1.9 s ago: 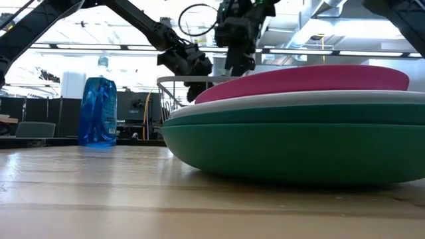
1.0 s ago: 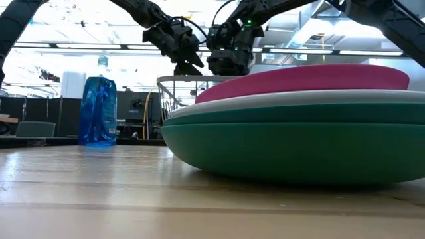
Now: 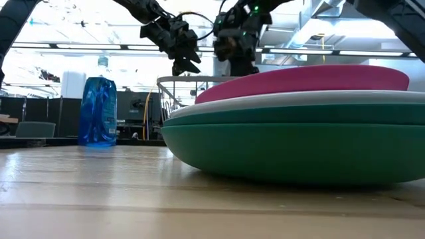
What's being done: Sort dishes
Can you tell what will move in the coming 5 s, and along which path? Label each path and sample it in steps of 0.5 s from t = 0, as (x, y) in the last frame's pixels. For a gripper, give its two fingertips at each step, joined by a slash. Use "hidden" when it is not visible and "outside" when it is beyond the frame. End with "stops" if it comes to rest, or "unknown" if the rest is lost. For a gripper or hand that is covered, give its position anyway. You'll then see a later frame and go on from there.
orange plate: hidden hidden hidden hidden hidden hidden hidden (234, 95) (226, 84) (225, 70) (233, 57)
left gripper: (201, 62)/(200, 72) (201, 61)/(200, 70) (201, 59)/(199, 68) (201, 57)/(199, 66) (200, 58)/(198, 67) (198, 59)/(196, 67) (197, 59)/(196, 68) (194, 51)/(193, 61) (190, 44)/(188, 53) (190, 41)/(188, 49) (193, 39)/(190, 47)
right gripper: (236, 88)/(250, 86) (234, 88)/(248, 87) (233, 88)/(247, 87) (231, 88)/(246, 88) (229, 92)/(242, 92) (227, 96)/(239, 96) (231, 94)/(242, 94) (237, 81)/(245, 82) (230, 61)/(239, 64) (233, 45)/(241, 50) (243, 33)/(248, 40)

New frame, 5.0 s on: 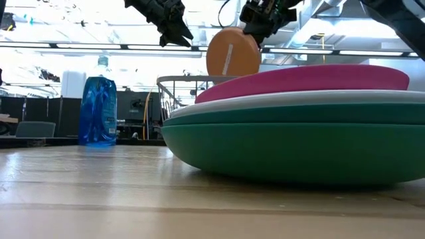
orange plate: (233, 56) (231, 63) (230, 64) (231, 66) (233, 69) (236, 70) (235, 70) (235, 72) (235, 75) (236, 78) (235, 80)
left gripper: (193, 39)/(191, 46) (198, 32)/(195, 41) (204, 29)/(202, 37) (209, 37)/(208, 44) (214, 44)/(214, 49) (218, 48)/(217, 51) (222, 46)/(220, 49) (223, 49)/(222, 47) (222, 58)/(223, 50) (221, 62)/(222, 53) (222, 64)/(222, 55)
right gripper: (244, 33)/(249, 39) (244, 41)/(250, 48) (243, 42)/(249, 50) (244, 44)/(250, 51) (245, 47)/(251, 53) (247, 48)/(253, 55) (247, 50)/(253, 56) (248, 52)/(254, 57) (249, 54)/(255, 59) (249, 58)/(255, 62) (250, 60)/(257, 64)

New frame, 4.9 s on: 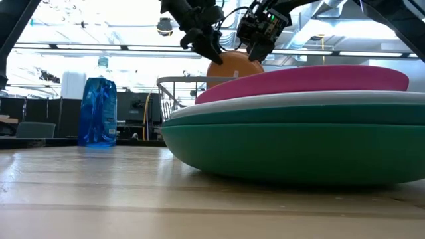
orange plate: (236, 80) (235, 81) (236, 78) (238, 72) (238, 67) (237, 69) (236, 81) (232, 88) hidden hidden hidden
left gripper: (222, 64)/(222, 55) (222, 65)/(221, 57) (223, 64)/(222, 57) (225, 63)/(223, 57) (227, 55)/(223, 53) (227, 51)/(222, 53) (223, 65)/(219, 67) (218, 76)/(214, 78) (215, 83)/(211, 86) (213, 91)/(207, 94) (212, 94)/(205, 98)
right gripper: (250, 60)/(256, 63) (250, 62)/(259, 65) (249, 53)/(263, 58) (247, 37)/(267, 44) (246, 27)/(270, 36) outside (279, 0)/(286, 4) (281, 0)/(287, 6) stops

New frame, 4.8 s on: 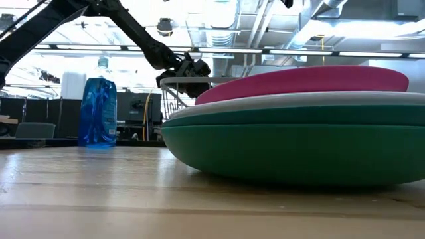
right gripper: (282, 1)/(289, 8) (282, 1)/(289, 8) (282, 1)/(289, 8) (282, 1)/(289, 8) (282, 1)/(289, 8) (282, 1)/(288, 8) (282, 1)/(288, 8) (284, 2)/(290, 9) (286, 11)/(294, 18) (284, 47)/(295, 51) (283, 82)/(296, 85)

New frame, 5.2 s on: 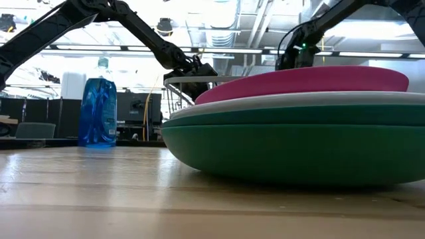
wire dish rack: (240, 114) (241, 114) (243, 114) (252, 112) (258, 110) (260, 110) (260, 110) (261, 110) (260, 111) (254, 113) (251, 114)
left gripper: (210, 102)/(203, 105) (210, 104)/(203, 107) (211, 104)/(203, 107) (214, 100)/(207, 103) (217, 98)/(209, 101) (219, 98)/(211, 101) (220, 97)/(213, 101) (221, 97)/(213, 100) (222, 93)/(213, 97) (224, 79)/(216, 84) (212, 54)/(206, 62)
right gripper: (282, 96)/(297, 98) (280, 98)/(294, 100) (280, 98)/(292, 100) (276, 97)/(287, 99) (273, 96)/(284, 98) (273, 96)/(284, 98) (273, 96)/(284, 98) (273, 96)/(284, 98) (272, 95)/(284, 97) (273, 88)/(287, 90) (280, 62)/(291, 67)

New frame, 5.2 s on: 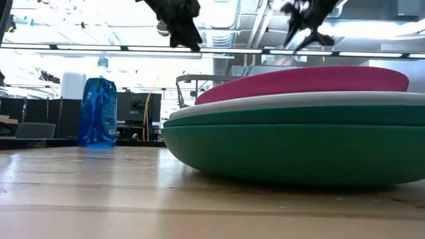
left gripper: (203, 42)/(199, 51) (203, 24)/(179, 30) (198, 25)/(168, 29) (194, 26)/(157, 27) (199, 61)/(162, 48) (200, 78)/(165, 59) (199, 82)/(167, 63) (193, 58)/(159, 45) (183, 44)/(155, 43) (189, 54)/(156, 61) (204, 66)/(156, 78)
right gripper: (284, 46)/(294, 52) outside outside (321, 58)/(335, 68) (313, 64)/(324, 75) (310, 70)/(320, 81) (310, 75)/(320, 85) (318, 65)/(341, 67) (358, 51)/(392, 43) (394, 56)/(419, 46) (416, 72)/(424, 63)

